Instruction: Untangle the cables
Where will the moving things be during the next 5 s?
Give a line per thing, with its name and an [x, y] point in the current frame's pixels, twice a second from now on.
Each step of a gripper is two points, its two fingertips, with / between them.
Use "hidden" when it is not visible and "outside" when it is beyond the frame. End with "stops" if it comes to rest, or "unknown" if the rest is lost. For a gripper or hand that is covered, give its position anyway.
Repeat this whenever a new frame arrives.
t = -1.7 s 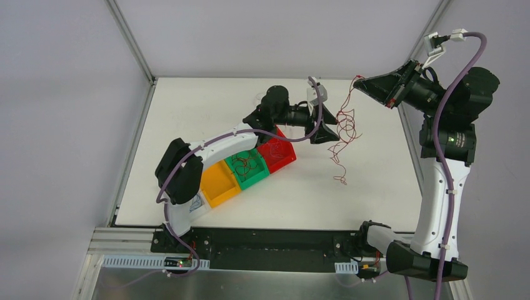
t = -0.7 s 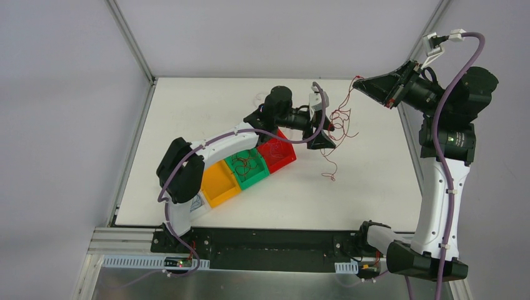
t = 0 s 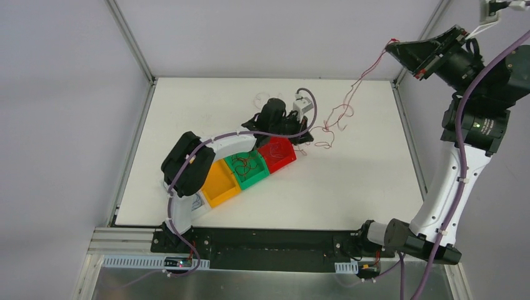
red cable: [359, 85] [388, 96] [375, 114] [364, 123] [361, 125] [359, 127] [359, 128] [359, 128] [358, 127] [350, 142] [344, 165]
red cable: [322, 133] [311, 144] [297, 127] [260, 151] [246, 160] [245, 162] [245, 164] [245, 164] stops
robot's left gripper: [314, 139]/[315, 139] [307, 147]/[307, 147] [301, 107]/[302, 108] [258, 139]/[259, 140] [243, 152]/[243, 152] [245, 146]/[245, 146] [243, 154]/[243, 155] [240, 144]/[243, 152] [251, 157]/[255, 169] [252, 139]/[258, 153] [296, 146]/[300, 161]
robot's right gripper: [389, 45]/[389, 45] [421, 31]/[421, 31] [397, 75]/[397, 75] [386, 82]/[386, 82] [381, 88]/[381, 88] [379, 90]/[379, 90] [379, 92]/[379, 92] [378, 92]/[378, 92] [378, 91]/[378, 91] [366, 95]/[366, 95] [351, 155]/[351, 155]

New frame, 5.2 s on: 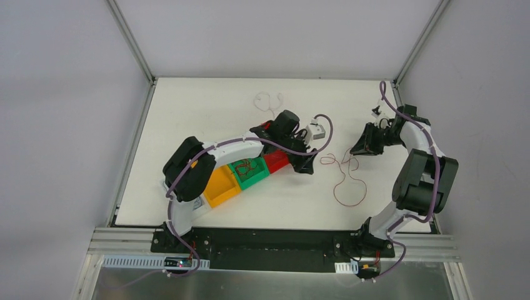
red cable: [344, 175] [344, 175] [344, 176] [312, 133] [241, 142] [235, 145] [241, 152] [243, 156] stops
robot's left gripper: [308, 158]/[314, 171] [300, 143]/[308, 156] [292, 136]/[301, 148] [232, 99]/[247, 109] [203, 117]/[220, 124] [188, 113]/[205, 112] [189, 114]/[204, 112] [189, 114]/[205, 112] [191, 114]/[206, 112] stops
robot's right gripper: [350, 152]/[353, 153] [332, 158]/[342, 160] [331, 161]/[331, 161] [307, 119]/[307, 119] [235, 123]/[235, 123] [223, 125]/[223, 125] [243, 136]/[243, 136] [243, 152]/[243, 152] [252, 133]/[259, 125] [277, 97]/[291, 94] [280, 102]/[286, 101]

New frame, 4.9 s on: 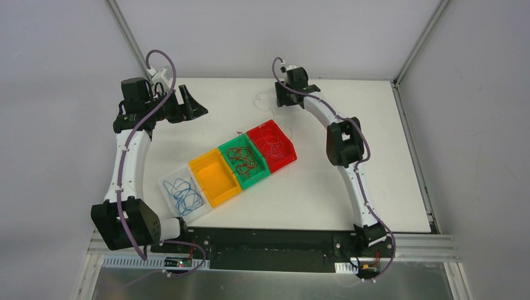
white cable: [272, 110] [283, 112] [322, 142] [317, 151] [313, 152] [311, 152] [315, 167] [318, 176] [318, 177] [322, 171] [320, 161]
robot's left gripper: [193, 111]/[207, 109] [194, 106]/[208, 104] [227, 112]/[240, 117] [229, 117]/[241, 122] [226, 121]/[239, 128] [226, 123]/[238, 131] [225, 122]/[238, 130] [225, 122]/[238, 130] [224, 122]/[238, 129] [224, 122]/[237, 129] [224, 117]/[238, 125]
robot's right gripper: [278, 103]/[289, 101] [304, 109]/[304, 109] [348, 163]/[348, 163] [320, 143]/[320, 143] [304, 136]/[319, 132] [308, 148]/[321, 142] [314, 161]/[316, 159] [315, 177]/[326, 167] [306, 174]/[321, 160] [312, 171]/[317, 166] [315, 167]/[315, 167]

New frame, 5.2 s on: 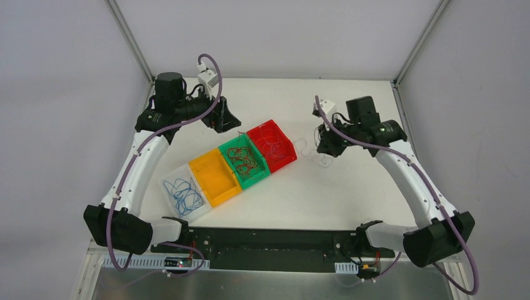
white cable: [315, 149] [307, 158] [299, 167] [293, 174] [293, 174] [294, 173] [297, 174] [302, 168] [276, 151] [239, 156] [223, 171]
robot's left gripper: [230, 110]/[242, 122] [239, 111]/[250, 124] [235, 115]/[247, 128] [235, 115]/[247, 129] [234, 117]/[246, 131] [234, 118]/[246, 131] [233, 117]/[245, 131] [233, 117]/[245, 131] [200, 102]/[216, 105] [168, 102]/[188, 101] [158, 111]/[182, 108]
robot's right gripper: [318, 150]/[318, 150] [319, 151]/[319, 151] [306, 163]/[315, 156] [299, 181]/[311, 168] [305, 171]/[315, 154] [306, 171]/[310, 153] [307, 161]/[307, 161] [318, 163]/[318, 163] [292, 138]/[292, 138] [247, 142]/[247, 142] [226, 160]/[226, 160]

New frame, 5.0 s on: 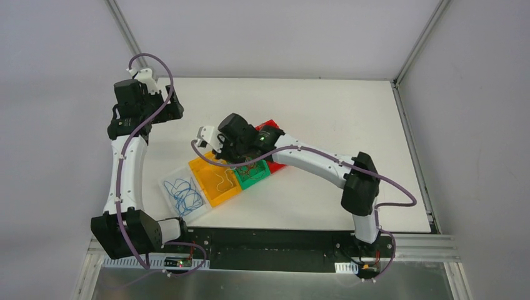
red cable: [243, 157] [248, 153] [253, 150] stops
red cable: [242, 161] [247, 157] [253, 154] stops
red bin: [272, 146] [277, 143] [282, 140] stops
green bin: [243, 162] [249, 158] [254, 155] stops
yellow bin: [214, 177] [220, 174] [226, 170] stops
white bin with blue cables: [185, 194] [190, 191] [196, 188] stops
robot's left gripper: [159, 111]/[182, 108] [158, 115]/[182, 112] [169, 119]/[190, 116] [179, 110]/[200, 108] [202, 97]/[221, 99] [247, 128]/[253, 127] [247, 126]/[253, 124] [250, 128]/[253, 127] [249, 128]/[250, 128] [254, 140]/[255, 140] [247, 143]/[252, 144]
robot's right gripper: [228, 159]/[228, 159] [209, 168]/[209, 168] [218, 174]/[225, 158] [223, 137]/[237, 118] [313, 111]/[335, 106] [332, 139]/[356, 135] [332, 142]/[355, 139] [332, 145]/[355, 142] [332, 147]/[356, 144] [332, 151]/[355, 148] [332, 153]/[355, 150]

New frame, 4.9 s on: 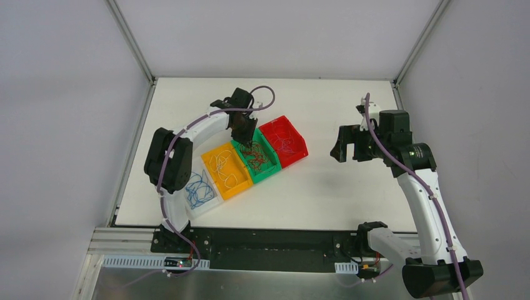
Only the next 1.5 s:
robot's left gripper: [249, 145]/[251, 146] [242, 130]/[258, 136] [207, 84]/[229, 90] [180, 123]/[204, 123]
robot's right gripper: [332, 153]/[355, 150] [333, 152]/[356, 148] [338, 141]/[361, 138] [349, 133]/[368, 144]

